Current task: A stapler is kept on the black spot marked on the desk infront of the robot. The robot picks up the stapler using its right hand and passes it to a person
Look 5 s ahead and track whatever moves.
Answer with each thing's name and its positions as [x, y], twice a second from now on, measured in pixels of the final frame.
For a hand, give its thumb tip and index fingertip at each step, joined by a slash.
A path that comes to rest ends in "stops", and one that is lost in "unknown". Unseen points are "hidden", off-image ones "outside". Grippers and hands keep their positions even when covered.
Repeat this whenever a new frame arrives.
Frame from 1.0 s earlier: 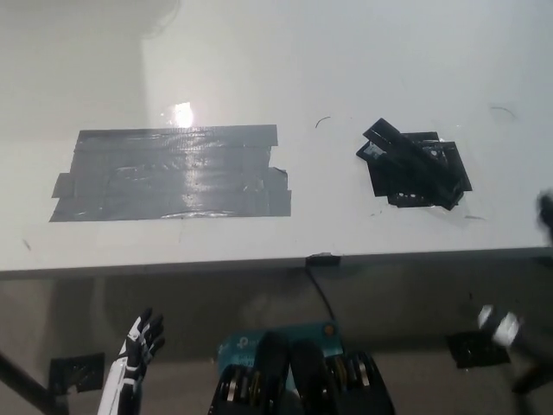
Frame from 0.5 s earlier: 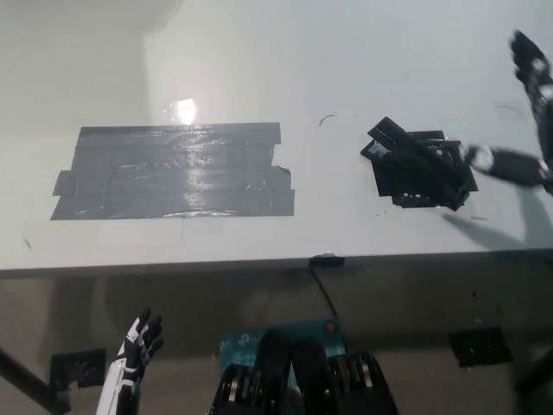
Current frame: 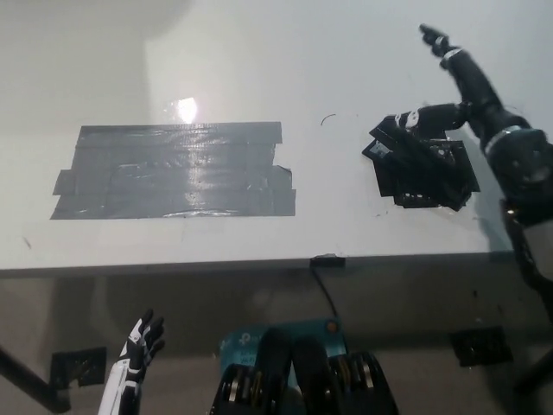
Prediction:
black stapler: [416, 163] [416, 163] [416, 163] [416, 163] [416, 163] [416, 163] [414, 165] [418, 162] [432, 161] [443, 151] [430, 121]
left robot hand: [150, 310]/[162, 318] [151, 310]/[162, 318] [151, 310]/[162, 318] [151, 306]/[163, 314] [152, 301]/[164, 308] [154, 298]/[166, 305] [155, 295]/[167, 302] [156, 290]/[167, 297] [158, 284]/[169, 291] stops
right robot hand: [385, 121]/[422, 27] [375, 160]/[398, 82] [377, 165]/[397, 86] [375, 174]/[394, 94] [375, 183]/[392, 106] [374, 185]/[393, 110] [378, 179]/[392, 111] [385, 173]/[406, 124] [399, 159]/[430, 128] [416, 131]/[446, 126] [412, 92]/[437, 99]

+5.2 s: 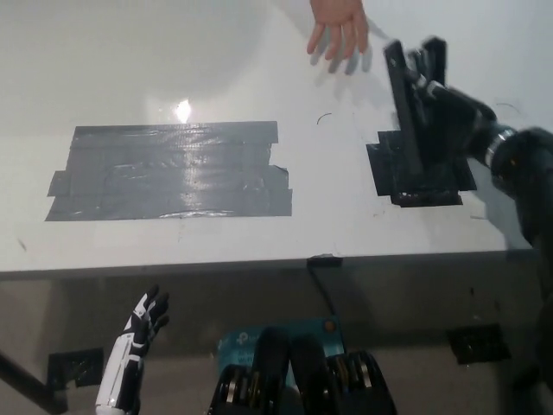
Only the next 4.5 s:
black stapler: [421, 105] [372, 54] [345, 30] [314, 50] [314, 73] [301, 49] hidden hidden hidden hidden
left robot hand: [156, 286]/[168, 293] [157, 293]/[168, 301] [160, 290]/[171, 298] [164, 289]/[175, 296] [166, 284]/[177, 292] [168, 280]/[178, 288] [169, 282]/[179, 290] [168, 290]/[178, 298] [168, 307]/[177, 316] [170, 303]/[180, 311]
right robot hand: [406, 74]/[430, 83] [353, 23]/[381, 31] [330, 1]/[354, 5] [276, 24]/[308, 26] [280, 72]/[311, 28] [282, 73]/[320, 14] outside [368, 245]/[421, 171] [404, 379]/[447, 280] [396, 393]/[439, 300]
human hand: [309, 52]/[327, 59] [292, 83]/[316, 94] [295, 82]/[320, 98] [262, 48]/[280, 83] [274, 56]/[291, 89] [274, 35]/[291, 85] outside outside outside outside

